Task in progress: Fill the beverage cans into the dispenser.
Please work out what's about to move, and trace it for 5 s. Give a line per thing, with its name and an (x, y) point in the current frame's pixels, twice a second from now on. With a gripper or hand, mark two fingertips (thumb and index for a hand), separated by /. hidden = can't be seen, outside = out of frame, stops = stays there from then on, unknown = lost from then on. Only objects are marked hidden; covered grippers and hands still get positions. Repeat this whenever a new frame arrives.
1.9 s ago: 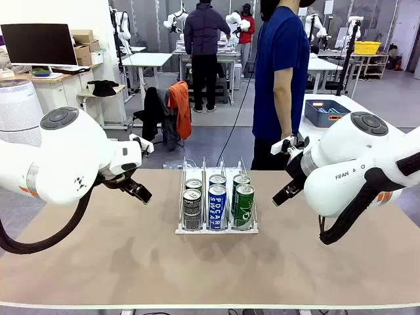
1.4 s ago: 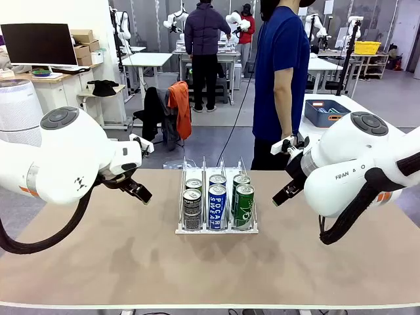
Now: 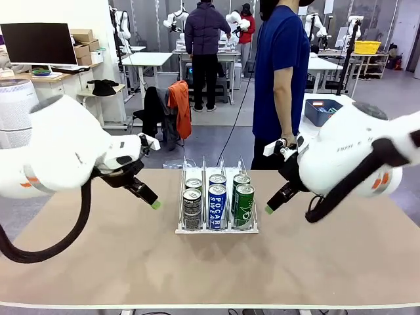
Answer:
robot's left gripper: (156, 205)/(140, 193) (133, 190)/(126, 175) (115, 170)/(108, 154) (115, 167)/(109, 150) (100, 116)/(95, 99) (93, 85)/(80, 69) (95, 85)/(81, 69) (95, 85)/(83, 69) stops
robot's right gripper: (286, 196)/(270, 209) (301, 181)/(292, 193) (315, 148)/(307, 159) (313, 144)/(306, 157) (318, 89)/(314, 103) (332, 52)/(323, 61) (335, 52)/(325, 62) (335, 52)/(325, 61) (343, 54)/(330, 59) (348, 43)/(332, 51) (348, 43)/(333, 51)

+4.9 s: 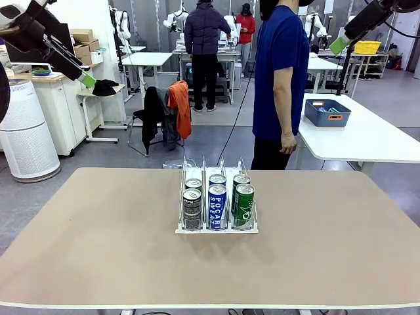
robot's left gripper: (94, 86)/(83, 69) (91, 82)/(85, 66) (94, 73)/(87, 55) (95, 72)/(87, 55) (102, 67)/(90, 54) stops

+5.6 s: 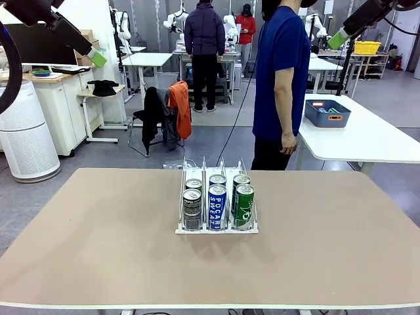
blue-gray plastic bin: (327, 113) (327, 113) (327, 113) (329, 101) (333, 81) (308, 79) (265, 89) (222, 98) (219, 104) (217, 108) (217, 108)
hand on the left: (295, 150)/(290, 154) (301, 130)/(293, 136) (327, 120)/(320, 124) (337, 101)/(334, 107) (335, 75)/(334, 85) (300, 68)/(299, 80) (243, 73)/(240, 86) (185, 79)/(182, 93) (181, 88)/(178, 101) (178, 94)/(175, 107) (181, 94)/(179, 104)
hand on the right: outside outside (315, 102)/(322, 103) (316, 90)/(323, 90) (317, 70)/(324, 69) (302, 66)/(311, 68) (278, 74)/(288, 81) (253, 82)/(264, 94) (251, 87)/(262, 97) (248, 92)/(260, 99) (247, 93)/(260, 99)

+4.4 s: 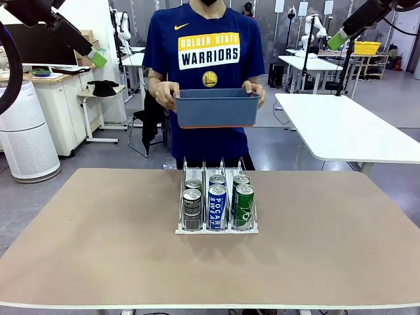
blue-gray plastic bin: (217, 108) (217, 107) (219, 110) (219, 110) (219, 106) (222, 103) (220, 102) (221, 103) stops
black Pepsi can: hidden hidden hidden (214, 108) hidden (154, 60) (135, 77) (131, 82) (130, 82) (128, 83) (124, 83)
hand on the left: (178, 94)/(175, 107) (178, 93)/(175, 105) (191, 97)/(196, 102) (203, 99)/(212, 99) (205, 92)/(210, 93) (173, 68)/(163, 76) (150, 78)/(133, 92) (146, 83)/(129, 98) (146, 84)/(128, 99) (143, 83)/(125, 100) (138, 80)/(122, 99)
hand on the right: (249, 91)/(260, 100) (247, 93)/(260, 98) (248, 94)/(261, 103) (249, 94)/(262, 105) (250, 91)/(262, 104) (252, 90)/(263, 104) (249, 90)/(261, 103) (249, 89)/(262, 103) (252, 90)/(265, 105) stops
robot's left gripper: (104, 65)/(92, 52) (104, 65)/(92, 52) (104, 65)/(92, 52) (104, 65)/(92, 52) (104, 65)/(92, 52) (104, 65)/(92, 52) (104, 65)/(92, 52) (104, 65)/(92, 52) (109, 69)/(97, 55) (113, 78)/(103, 63) (116, 73)/(108, 56)

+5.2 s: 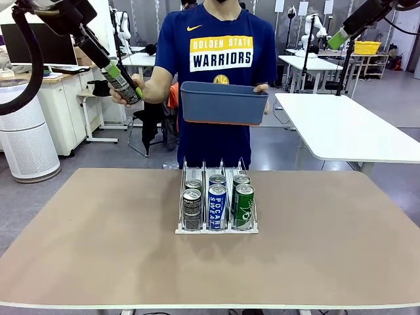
hand on the left: (136, 78)/(120, 98) (133, 77)/(117, 96) (133, 78)/(117, 98) (133, 79)/(117, 98) (132, 80)/(116, 99) (131, 79)/(116, 100) (131, 79)/(116, 99) (131, 79)/(116, 100) (131, 79)/(116, 100) (132, 79)/(116, 100) (138, 72)/(96, 91)
robot's left gripper: (118, 75)/(109, 58) (119, 82)/(112, 65) (120, 83)/(113, 67) (122, 83)/(117, 72) (120, 85)/(116, 74) stops

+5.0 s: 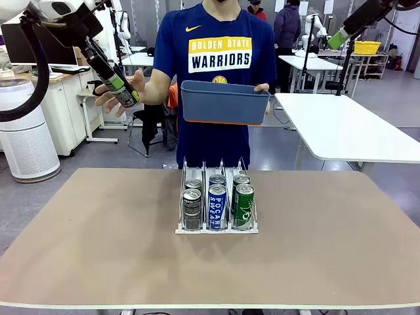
black Pepsi can: (119, 85) (119, 85) (119, 85) (122, 98) (127, 116) (134, 136) (141, 156) (150, 162) (159, 169) (170, 183) (182, 203)
hand on the left: (138, 72)/(96, 91) (153, 75)/(130, 97) (173, 79)/(174, 104) (180, 79)/(184, 105) (182, 79)/(186, 105) (182, 79)/(186, 105) (182, 79)/(186, 105) (183, 80)/(186, 106) stops
robot's left gripper: (121, 86)/(117, 76) (121, 86)/(117, 76) (121, 86)/(117, 76) (121, 91)/(117, 82) (135, 119)/(129, 111) (141, 147)/(140, 142) (144, 155)/(142, 145) (144, 156)/(142, 145) (154, 164)/(150, 153) (180, 178)/(172, 165) (189, 205)/(180, 190)

